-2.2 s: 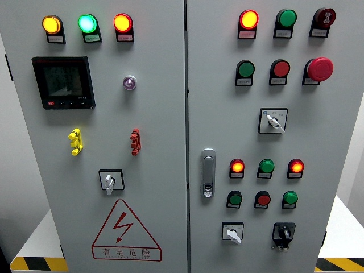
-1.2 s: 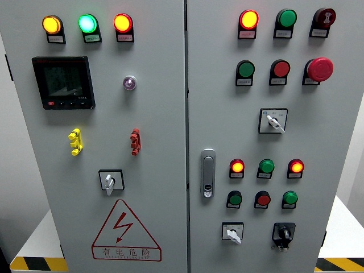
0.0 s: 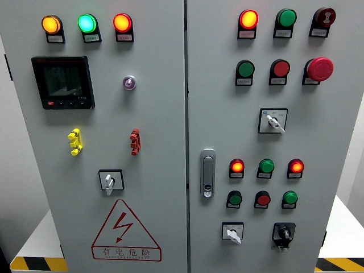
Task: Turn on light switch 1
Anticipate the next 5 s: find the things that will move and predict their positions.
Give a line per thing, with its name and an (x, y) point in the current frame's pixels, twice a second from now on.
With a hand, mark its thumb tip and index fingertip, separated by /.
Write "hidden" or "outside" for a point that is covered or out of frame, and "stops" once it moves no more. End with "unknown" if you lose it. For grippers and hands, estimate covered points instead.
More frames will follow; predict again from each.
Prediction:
left robot hand: outside outside outside outside outside (89, 267)/(91, 258) (97, 252)/(97, 240) (102, 230)/(100, 223) (108, 212)/(105, 208) (112, 202)/(107, 201) (113, 194)/(106, 196)

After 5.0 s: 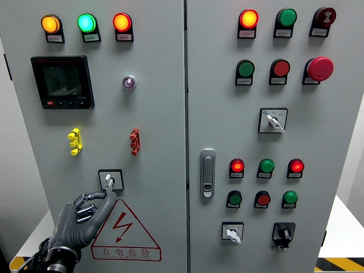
left robot hand: (113, 194)/(106, 196) (113, 187)/(105, 191) (116, 186)/(105, 189) (116, 183)/(105, 187) (116, 181)/(104, 187) (115, 179)/(104, 188) stops

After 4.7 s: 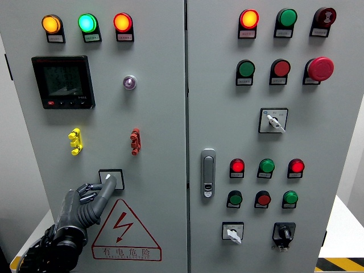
left robot hand: (113, 178)/(104, 187) (113, 178)/(104, 187) (112, 179)/(104, 187) (111, 179)/(104, 187) (108, 179)/(102, 187) (107, 179)/(102, 187) (111, 180)/(103, 188) (117, 181)/(106, 191) (117, 192)/(106, 200) (107, 213)/(109, 216) (88, 257)/(99, 259)

